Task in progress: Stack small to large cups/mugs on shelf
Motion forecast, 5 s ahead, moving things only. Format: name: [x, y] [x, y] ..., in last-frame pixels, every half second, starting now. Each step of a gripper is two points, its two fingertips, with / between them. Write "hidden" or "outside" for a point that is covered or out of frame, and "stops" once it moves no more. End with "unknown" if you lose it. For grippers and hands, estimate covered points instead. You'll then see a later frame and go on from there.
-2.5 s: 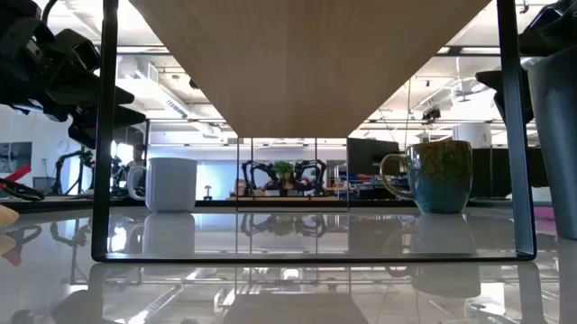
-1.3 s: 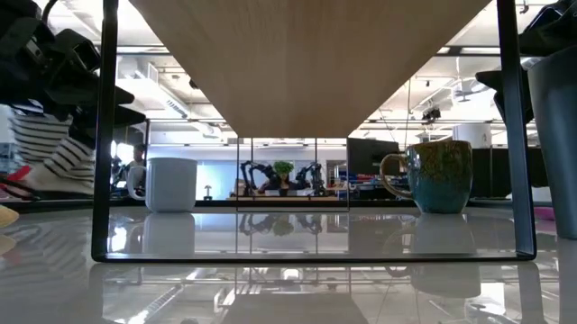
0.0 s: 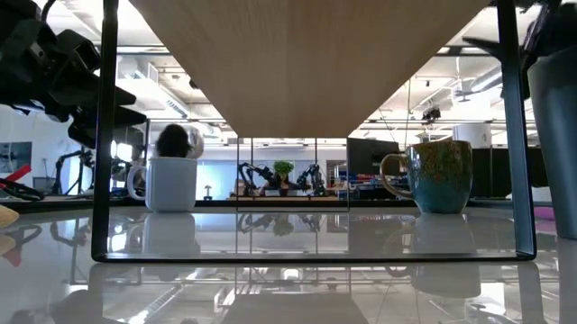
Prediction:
left gripper: [147, 118]/[135, 97] [150, 104]/[140, 84] [150, 45]/[136, 14] [137, 25]/[120, 2] [145, 19]/[129, 0] outside [176, 50]/[185, 36] [168, 106]/[173, 101] [167, 153]/[174, 151] outside outside

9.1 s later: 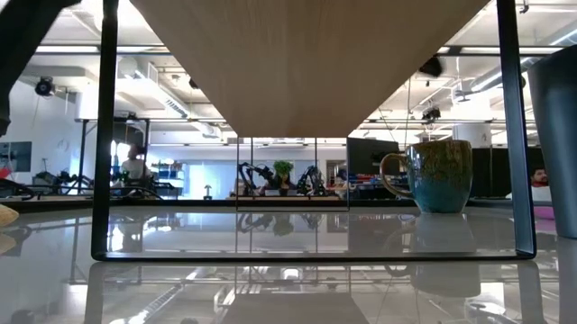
teal and brown glazed mug: [431, 176] [432, 176] [433, 176] [435, 176] [443, 141] [442, 95] [413, 27] hidden hidden hidden hidden
right gripper: outside outside outside [455, 162]/[476, 169] [463, 121]/[485, 133] [461, 71]/[483, 87] [431, 2]/[451, 18] outside outside outside outside

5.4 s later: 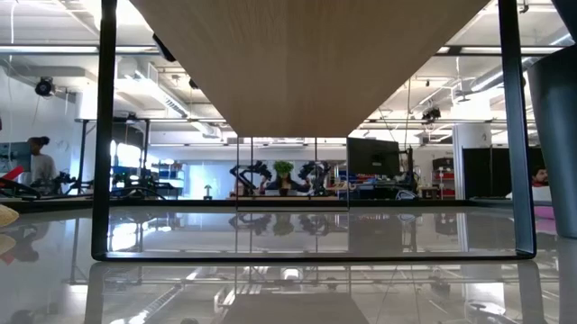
tall dark gray cup: [559, 140] [559, 140] [559, 140] [559, 140] [559, 140] [558, 127] [551, 59] [546, 5] hidden hidden hidden

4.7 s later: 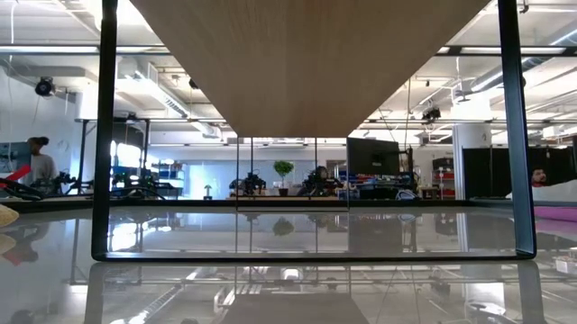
left gripper: outside outside outside outside outside outside outside outside outside [109, 32]/[97, 15] [127, 46]/[118, 31]
right gripper: outside outside outside outside outside outside outside outside outside [446, 42]/[452, 27] [465, 58]/[474, 45]

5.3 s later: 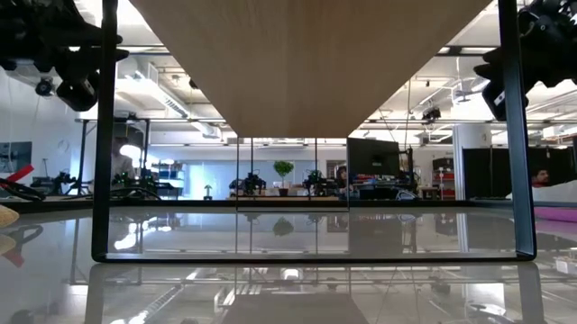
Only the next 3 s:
left gripper: [129, 53]/[123, 39] [131, 58]/[124, 44] [132, 62]/[125, 48] stops

